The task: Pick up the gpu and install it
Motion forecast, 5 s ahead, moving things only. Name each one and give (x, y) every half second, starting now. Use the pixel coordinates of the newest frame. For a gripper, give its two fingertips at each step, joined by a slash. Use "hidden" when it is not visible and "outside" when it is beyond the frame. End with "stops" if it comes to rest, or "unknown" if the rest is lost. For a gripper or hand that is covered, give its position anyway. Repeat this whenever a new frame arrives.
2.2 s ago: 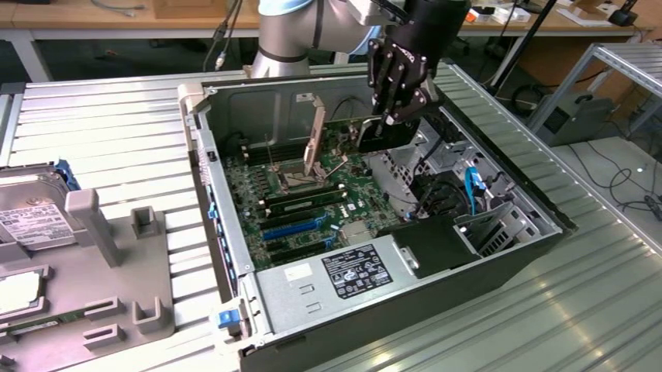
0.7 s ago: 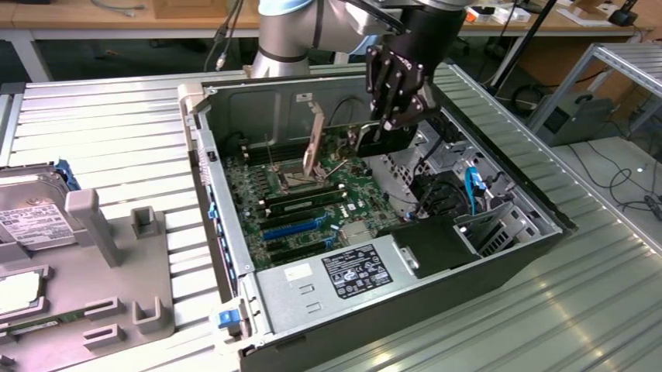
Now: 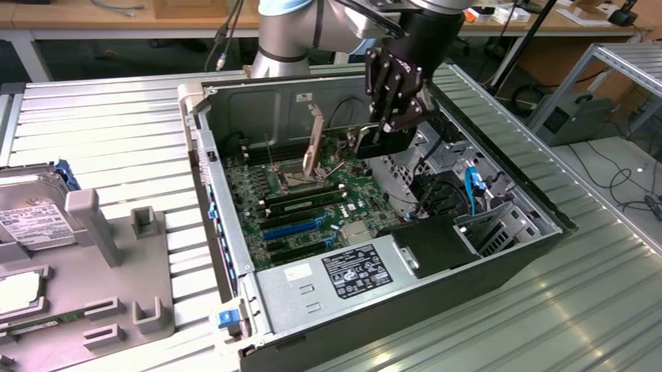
graphics card: (360, 138) (360, 141) (360, 143) (359, 145) (358, 147) (357, 149) (356, 151) (355, 153) (355, 156) (353, 158) (351, 161)
gripper: (373, 130)/(379, 139) (372, 132)/(378, 141) (371, 135)/(377, 143) (371, 137)/(376, 145) (370, 139)/(376, 147) (369, 141)/(375, 149) (369, 143)/(374, 151) (368, 145)/(373, 153) (367, 148)/(372, 156) (365, 150)/(370, 158) (362, 153)/(367, 161)

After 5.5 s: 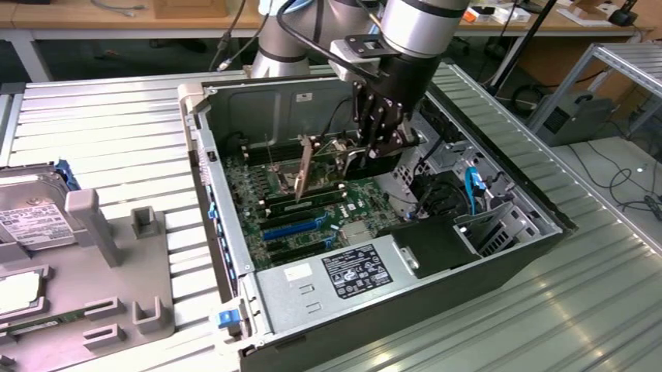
graphics card: (350, 163) (346, 165) (340, 169) (333, 172) (328, 174) (322, 176) (316, 180) (310, 185) (306, 189) (302, 192) (297, 196)
gripper: (360, 154)/(366, 162) (358, 157)/(363, 165) (351, 160)/(356, 169) (343, 164)/(348, 172) (340, 166)/(345, 174) (335, 168)/(340, 177) (328, 171)/(332, 180) (320, 175)/(324, 184) (315, 179)/(319, 188) (310, 183)/(315, 192) (307, 187)/(311, 196)

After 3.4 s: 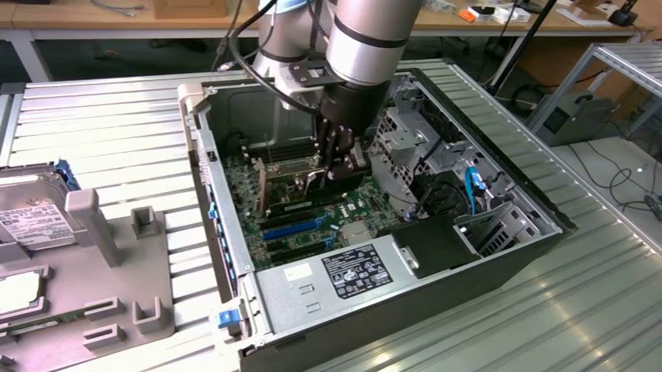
graphics card: (311, 184) (307, 188) (303, 192) (298, 196) (294, 199) (291, 204) (289, 209) (288, 211) stops
gripper: (322, 174)/(326, 183) (316, 178)/(320, 187) (311, 182)/(315, 191) (307, 186)/(311, 195) (305, 191)/(309, 200) (301, 196)/(306, 205) (301, 197)/(305, 206) (301, 199)/(305, 208) stops

